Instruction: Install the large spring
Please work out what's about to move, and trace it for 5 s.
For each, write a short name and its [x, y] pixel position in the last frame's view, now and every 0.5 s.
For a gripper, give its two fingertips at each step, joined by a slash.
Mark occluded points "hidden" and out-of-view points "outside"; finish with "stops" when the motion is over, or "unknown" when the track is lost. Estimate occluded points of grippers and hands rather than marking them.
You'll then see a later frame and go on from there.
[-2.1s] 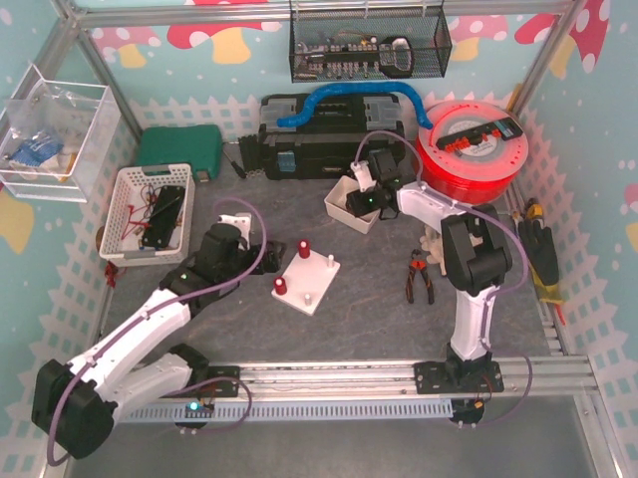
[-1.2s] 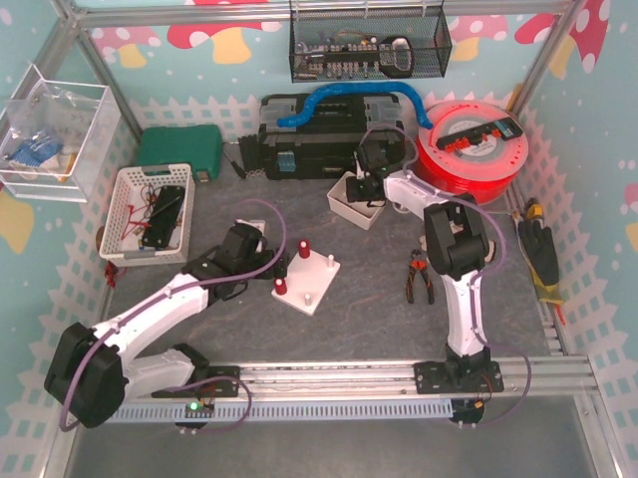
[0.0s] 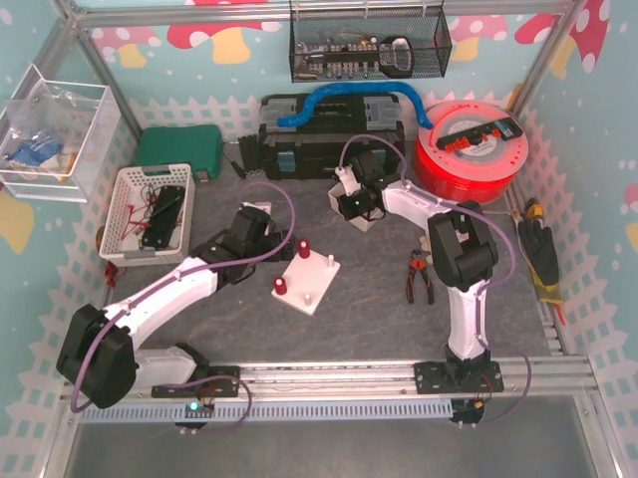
large red spring: hidden [357, 211] [355, 212] [362, 208] [371, 203] hidden hidden [375, 197] [373, 196] [370, 197] [366, 198]
robot's right gripper: [341, 210]/[345, 208] [341, 194]/[342, 194] [332, 204]/[345, 205] [344, 198]/[355, 198] [345, 187]/[358, 188] [359, 203]/[372, 202] [360, 200]/[373, 199] [355, 185]/[368, 184] [362, 189]/[376, 187] [360, 195]/[374, 194] [363, 193]/[373, 193]

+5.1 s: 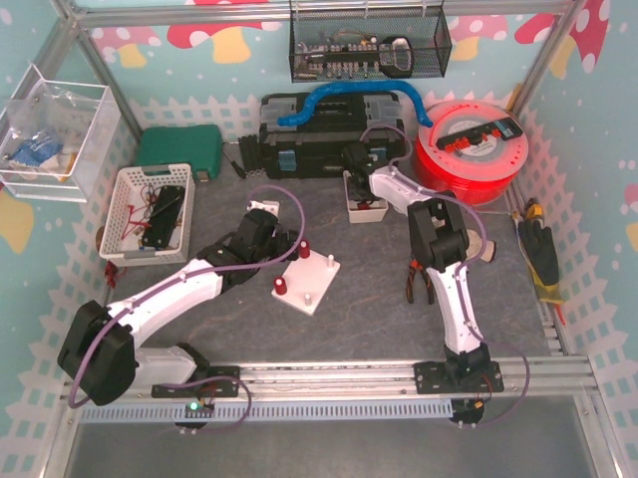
large red spring: [366, 198] [367, 197] [356, 185] [342, 195] [337, 201] [335, 206] [339, 224] hidden hidden hidden hidden
robot's left gripper: [263, 232]/[299, 236] [263, 234]/[299, 234] [286, 204]/[315, 198] [309, 204]/[327, 192] [326, 202]/[339, 191] [329, 196]/[334, 192] [329, 210]/[337, 209] [327, 232]/[336, 235] [328, 237]/[337, 240] [330, 244]/[339, 248] [329, 245]/[338, 249]
robot's right gripper: [363, 193]/[372, 193] [362, 186]/[371, 185] [355, 194]/[363, 190] [339, 209]/[345, 201] [332, 208]/[338, 198] [328, 209]/[338, 194] [347, 233]/[375, 212] [380, 224]/[414, 221] [384, 225]/[419, 223] [387, 226]/[422, 224] [390, 225]/[426, 225]

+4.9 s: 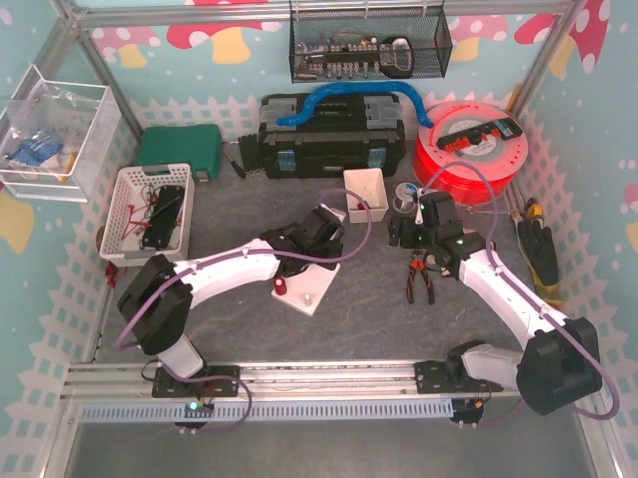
robot's left gripper: [329, 245]/[338, 248] [330, 247]/[338, 251] [327, 246]/[344, 253] [291, 210]/[313, 210] [282, 211]/[306, 210] stops
robot's right gripper: [390, 225]/[425, 225] [390, 224]/[425, 225] [383, 206]/[417, 206] [369, 183]/[387, 183] [364, 187]/[382, 187] [361, 196]/[378, 194] [356, 206]/[374, 203] [363, 205]/[372, 202] [361, 202]/[370, 200] [364, 208]/[377, 204] [366, 198]/[374, 195]

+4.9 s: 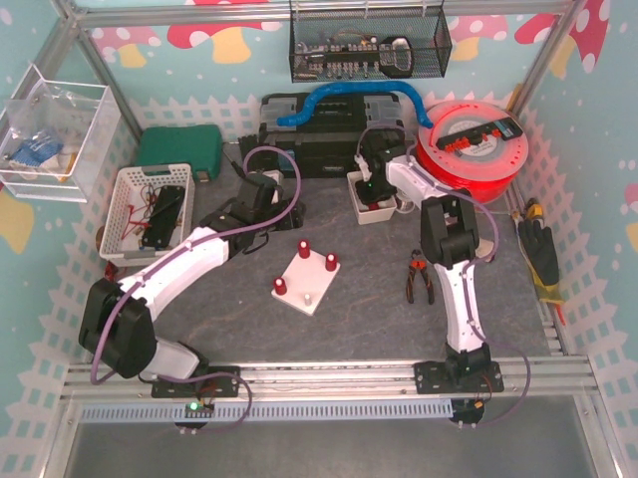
large red spring: [373, 205] [363, 184] [351, 186] [331, 202] [325, 202] hidden hidden [329, 192] [322, 184] [316, 179] [322, 181]
robot's left gripper: [277, 211]/[304, 208] [289, 197]/[309, 193] [303, 189]/[317, 182] [308, 194]/[320, 187] [321, 207]/[332, 202] [325, 207]/[332, 204] [325, 209]/[330, 207] [293, 201]/[306, 195] [320, 204]/[336, 206] [316, 194]/[333, 193] [325, 190]/[333, 191]
robot's right gripper: [365, 202]/[374, 199] [360, 175]/[368, 171] [343, 185]/[350, 179] [325, 207]/[331, 197] [321, 207]/[327, 197] [322, 210]/[327, 200] [321, 214]/[326, 204] [318, 188]/[325, 182] [308, 169]/[316, 167] [306, 173]/[314, 172] [311, 174]/[318, 173]

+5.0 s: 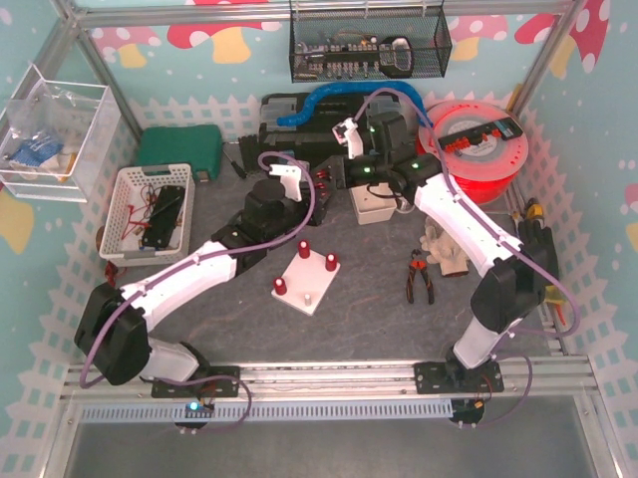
large red spring: [322, 181] [328, 193] [331, 189] [334, 220] [328, 257] [315, 278] [311, 285] [308, 287] [307, 290] [305, 292] [308, 298]
robot's left gripper: [325, 191]/[334, 191] [328, 201]/[336, 205] [306, 199]/[332, 212] [261, 206]/[289, 198] [242, 210]/[266, 191] [247, 215]/[271, 195] [250, 216]/[273, 197] [251, 216]/[274, 198] [251, 216]/[275, 198] [251, 215]/[275, 197] [249, 207]/[275, 191]
robot's right gripper: [312, 175]/[319, 174] [319, 189]/[324, 186] [324, 181]/[330, 176] [337, 211]/[342, 201] [318, 268]/[318, 256] [309, 284]/[307, 272] [307, 292]/[304, 280] [304, 292]/[301, 281] [304, 296]/[300, 285] [301, 298]/[298, 287] [305, 279]/[304, 256]

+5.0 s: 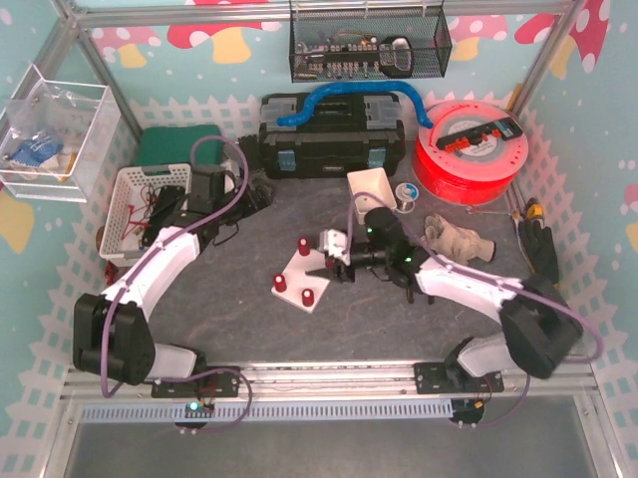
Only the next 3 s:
robot's left gripper: [248, 203]/[275, 188] [238, 182]/[275, 186] [198, 215]/[234, 210] [197, 207]/[234, 204] [191, 214]/[227, 210] stops
robot's right gripper: [307, 271]/[308, 247] [375, 195]/[411, 180] [413, 206]/[449, 202] [426, 194]/[462, 190] [425, 215]/[460, 209] [433, 220]/[470, 218] [434, 216]/[472, 215]

